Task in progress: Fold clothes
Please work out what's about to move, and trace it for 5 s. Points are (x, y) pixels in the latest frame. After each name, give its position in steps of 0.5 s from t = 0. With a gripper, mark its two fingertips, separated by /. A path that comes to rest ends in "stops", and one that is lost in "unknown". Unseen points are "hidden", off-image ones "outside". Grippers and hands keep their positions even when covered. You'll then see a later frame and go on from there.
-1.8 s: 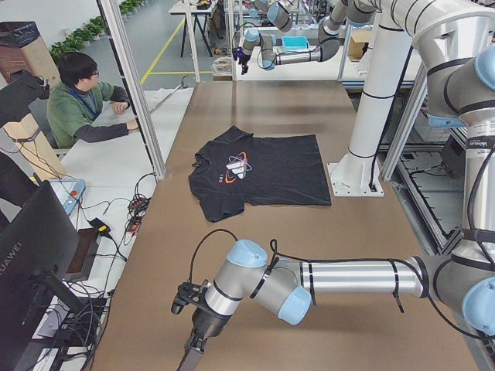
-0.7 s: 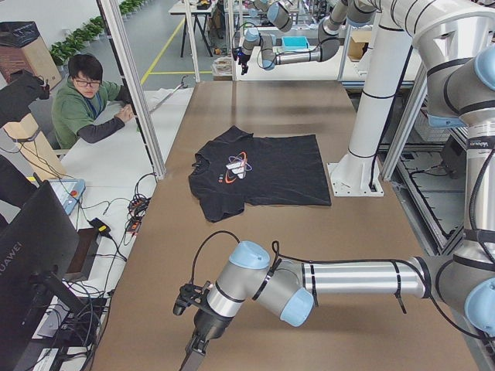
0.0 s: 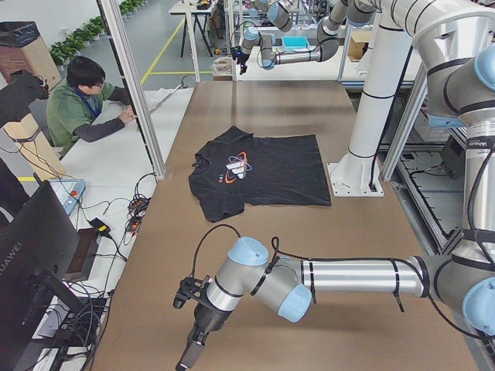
left gripper: (176, 368)/(182, 369) (182, 320)/(188, 323) (188, 273)/(195, 276) (194, 225)/(201, 228) (198, 217)/(206, 220) (202, 213)/(210, 217) stops
right gripper: (240, 74)/(244, 73) (237, 87)/(240, 86) (233, 99)/(237, 99) (230, 112)/(234, 112) (232, 118)/(237, 119) (235, 124)/(240, 125) (233, 127)/(237, 128) (231, 129)/(235, 130) (232, 128)/(235, 129) (229, 128)/(231, 129) (226, 130)/(228, 131)

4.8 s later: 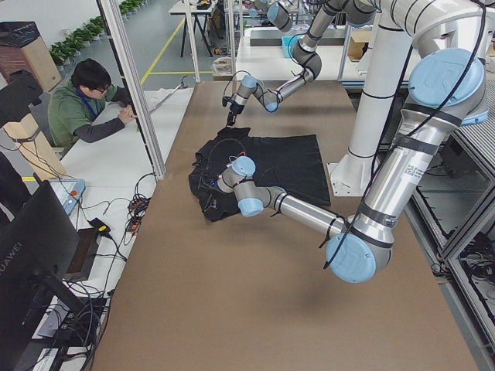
left gripper: (202, 213)/(209, 216) (202, 213)/(209, 217) (202, 214)/(209, 218) (204, 215)/(211, 218) (209, 215)/(215, 218) (214, 215)/(220, 217) (216, 216)/(222, 218) (211, 218)/(217, 220) (205, 221)/(212, 223) (202, 222)/(208, 224) (205, 220)/(210, 222)
right gripper: (227, 128)/(230, 128) (224, 134)/(227, 134) (221, 140)/(224, 141) (220, 143)/(222, 144) (219, 142)/(222, 142) (219, 140)/(223, 141) (219, 138)/(223, 139) (220, 136)/(224, 136) (222, 133)/(225, 134) stops

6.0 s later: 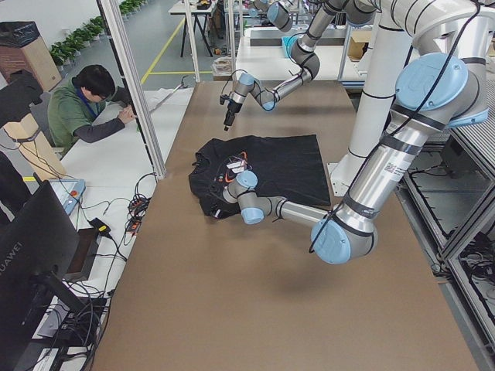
left gripper: (212, 216)/(214, 217) (218, 194)/(220, 196) (215, 176)/(218, 177) (213, 165)/(216, 166) (213, 165)/(218, 167) (217, 166)/(223, 169) (224, 168)/(230, 171) (231, 171)/(237, 173) (246, 174)/(252, 176) (265, 176)/(270, 178) (277, 175)/(282, 177)
right gripper: (224, 130)/(227, 131) (224, 130)/(227, 130) (226, 126)/(229, 127) (227, 124)/(230, 124) (227, 124)/(230, 124) (229, 124)/(233, 125) (232, 124)/(236, 125) (235, 124)/(239, 126) (246, 121)/(250, 122) (264, 118)/(268, 118) (280, 123)/(284, 123)

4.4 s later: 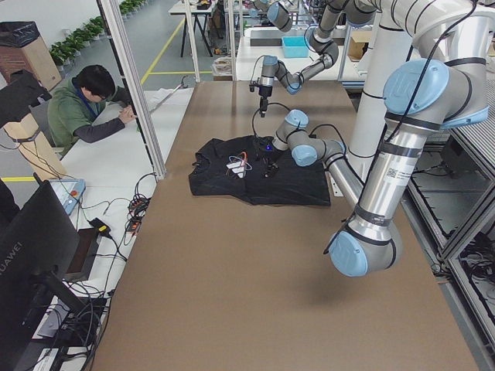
left gripper: (263, 176)/(268, 178) (275, 175)/(280, 177) (286, 175)/(291, 176) (288, 177)/(294, 178) (289, 179)/(295, 180) (289, 180)/(295, 181) (289, 180)/(295, 181) (290, 181)/(296, 182) (302, 188)/(308, 190) (314, 195)/(320, 197) (321, 201)/(327, 203)
right gripper: (261, 117)/(265, 117) (277, 122)/(281, 123) (294, 128)/(298, 128) (299, 130)/(304, 129) (303, 131)/(307, 131) (305, 133)/(310, 132) (306, 134)/(310, 133) (306, 135)/(310, 134) (305, 133)/(308, 133) (304, 131)/(306, 131) (303, 130)/(305, 130)

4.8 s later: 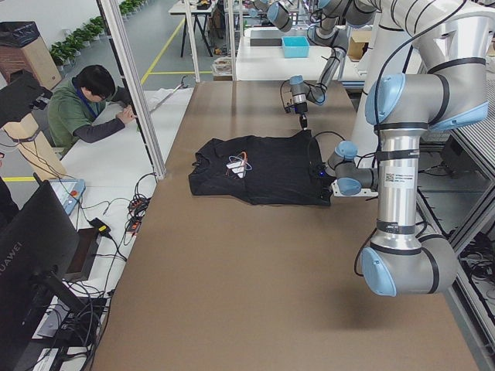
black printed T-shirt: (260, 169) (260, 169) (260, 169) (260, 168) (260, 167) (261, 166) (262, 165) (263, 164) (257, 165) (251, 166) (248, 166)
left gripper: (320, 199)/(326, 201) (323, 204)/(328, 205) (325, 207)/(330, 209) (326, 200)/(330, 201) (327, 192)/(330, 194) (326, 185)/(328, 186) (319, 177)/(321, 179) (313, 170)/(315, 171) (293, 166)/(295, 168) (270, 168)/(273, 169) (256, 174)/(258, 176)
right gripper: (303, 130)/(306, 130) (303, 129)/(305, 129) (303, 129)/(305, 129) (305, 127)/(308, 127) (308, 126)/(310, 125) (308, 123)/(311, 122) (301, 114)/(303, 113) (293, 106)/(295, 105) (278, 105)/(280, 104) (263, 107)/(265, 107) (254, 108)/(256, 108)

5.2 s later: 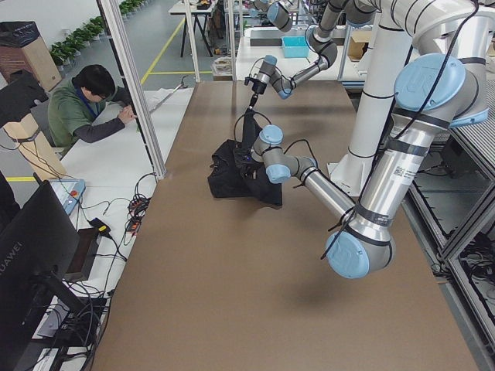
left gripper: (249, 177)/(251, 179) (239, 181)/(242, 182) (235, 179)/(237, 181) (231, 176)/(234, 177) (228, 173)/(231, 174) (226, 170)/(230, 172) (224, 168)/(230, 171) (220, 165)/(226, 167) stops
right gripper: (249, 108)/(251, 109) (243, 112)/(246, 113) (239, 113)/(242, 113) (236, 112)/(239, 113) (233, 112)/(235, 113) (233, 113)/(236, 114) (233, 115)/(238, 116) (250, 124)/(254, 125) (258, 129)/(263, 130) (264, 132)/(268, 133) (264, 134)/(268, 135)

